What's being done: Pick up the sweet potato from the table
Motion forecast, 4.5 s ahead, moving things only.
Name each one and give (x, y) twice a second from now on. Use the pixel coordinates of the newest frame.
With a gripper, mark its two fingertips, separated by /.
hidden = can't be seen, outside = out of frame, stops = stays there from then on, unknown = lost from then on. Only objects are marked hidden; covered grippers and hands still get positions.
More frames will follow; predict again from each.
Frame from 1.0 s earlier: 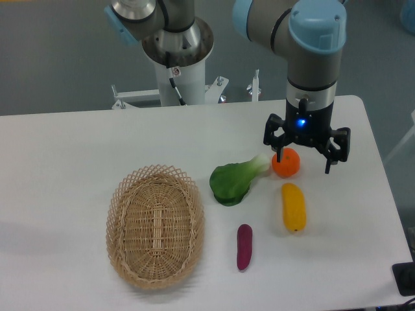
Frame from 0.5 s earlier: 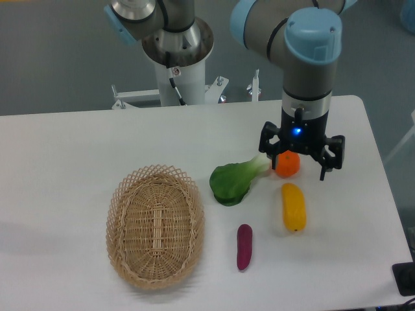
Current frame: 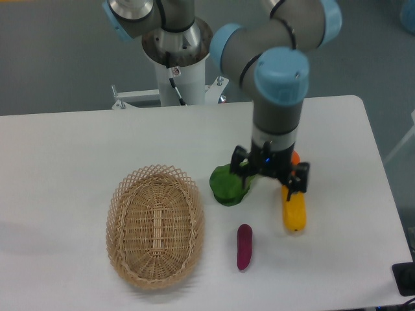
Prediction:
purple sweet potato: (244, 247) (244, 247) (244, 247) (244, 247) (244, 247) (245, 248) (247, 248) (251, 236) (255, 205) (272, 183)
gripper: (286, 196)/(246, 185) (254, 229)/(217, 217) (260, 239)/(226, 225) (264, 245)/(230, 233) (262, 245)/(229, 233) (257, 244)/(237, 238) (253, 244)/(242, 240) (263, 235)/(252, 230) (262, 202)/(250, 197) (286, 176)/(274, 170)

